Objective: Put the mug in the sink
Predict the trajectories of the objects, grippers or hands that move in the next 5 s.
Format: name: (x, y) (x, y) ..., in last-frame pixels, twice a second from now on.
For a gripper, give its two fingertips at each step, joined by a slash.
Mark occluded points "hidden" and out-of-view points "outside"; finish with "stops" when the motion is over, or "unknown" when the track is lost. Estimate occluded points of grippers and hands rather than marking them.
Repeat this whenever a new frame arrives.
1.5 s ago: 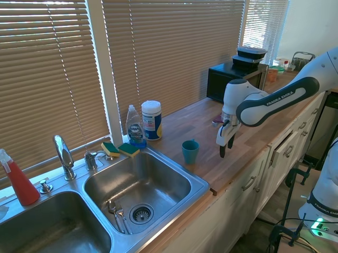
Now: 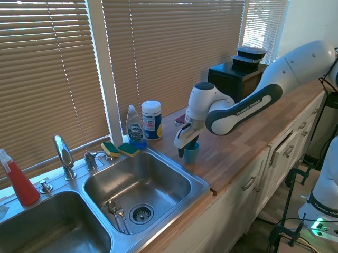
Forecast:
teal mug: (190, 152) (190, 152) (190, 152) (190, 152) (189, 153) (181, 155) (157, 178) (151, 189) (151, 198) (150, 200) (149, 201)
gripper: (191, 149)/(181, 158) (187, 154)/(177, 163) (187, 157)/(179, 163) (185, 159)/(182, 162) (183, 161)/(182, 161) (176, 162)/(175, 162) (151, 187)/(151, 187) (144, 198)/(144, 198) (147, 209)/(147, 209) (146, 209)/(146, 210) (148, 207)/(144, 211)

